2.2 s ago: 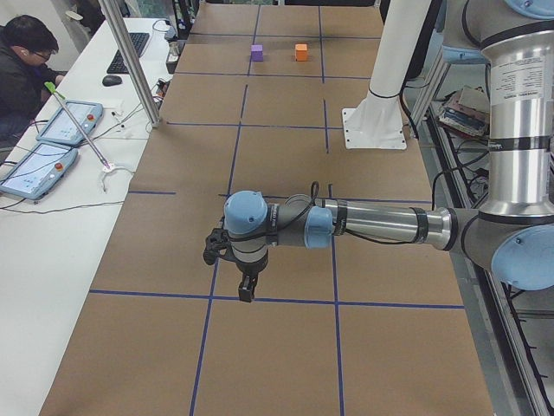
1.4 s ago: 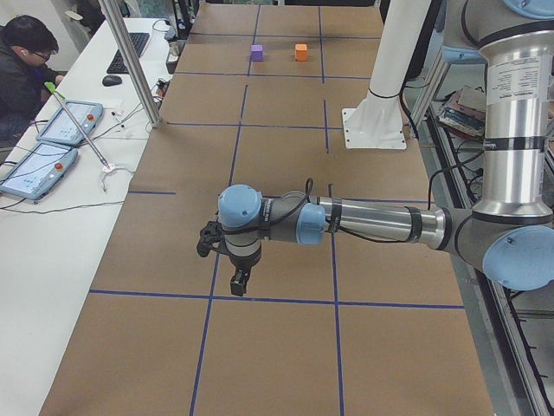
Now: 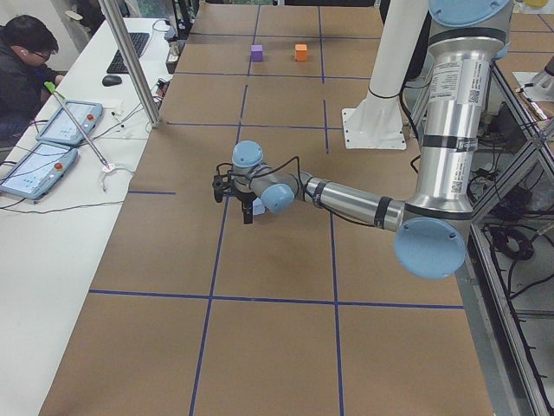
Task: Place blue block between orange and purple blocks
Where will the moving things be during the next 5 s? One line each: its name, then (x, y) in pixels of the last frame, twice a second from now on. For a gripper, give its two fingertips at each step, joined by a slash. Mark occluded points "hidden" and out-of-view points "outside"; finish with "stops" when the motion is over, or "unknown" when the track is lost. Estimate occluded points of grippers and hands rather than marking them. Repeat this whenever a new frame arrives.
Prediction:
light blue block: (255, 205) (255, 205) (255, 205) (254, 203) (255, 174) (260, 135) (263, 125) stops
left gripper: (248, 224)/(249, 214) (256, 215)/(253, 205) (260, 212)/(255, 203) (259, 211)/(255, 202) (260, 180)/(257, 172) (263, 142)/(262, 134) (263, 129)/(264, 122) (255, 130)/(257, 123) (236, 145)/(238, 139) (206, 202)/(212, 198) (209, 212)/(214, 207)
right gripper: outside outside outside outside outside outside outside outside outside (260, 27)/(260, 23) (260, 66)/(260, 61)

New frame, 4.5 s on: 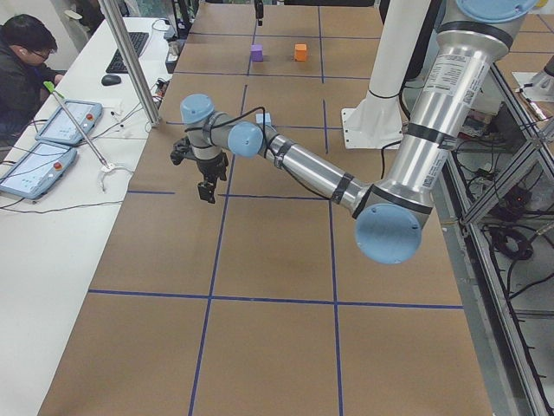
light blue block: (264, 123) (264, 123) (264, 123) (264, 123) (264, 123) (264, 123) (262, 97) (260, 66) (266, 59) (273, 52) (277, 56)
left gripper: (206, 202)/(212, 198) (209, 212)/(214, 207) (212, 221)/(216, 216) stops
right gripper: (260, 26)/(260, 22) (260, 65)/(260, 59) (261, 102)/(261, 95) (264, 121)/(264, 114) (265, 127)/(264, 119) (265, 127)/(264, 120) (261, 102)/(262, 95) (257, 71)/(259, 65) (264, 63)/(265, 58) (271, 57)/(272, 52) (275, 55)/(276, 50)

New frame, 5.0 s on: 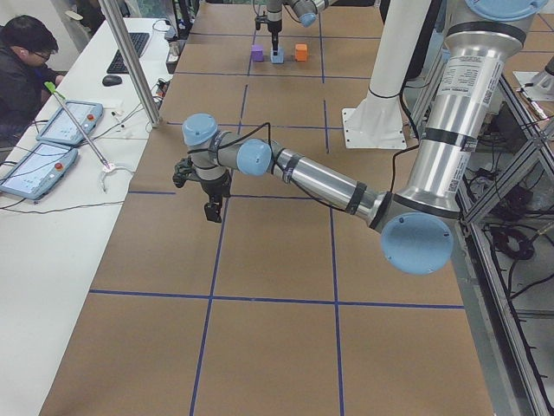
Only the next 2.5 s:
left gripper: (213, 222)/(217, 217) (217, 243)/(222, 237) (221, 264)/(226, 257) (225, 284)/(230, 277) (232, 290)/(237, 283) (239, 296)/(244, 288)

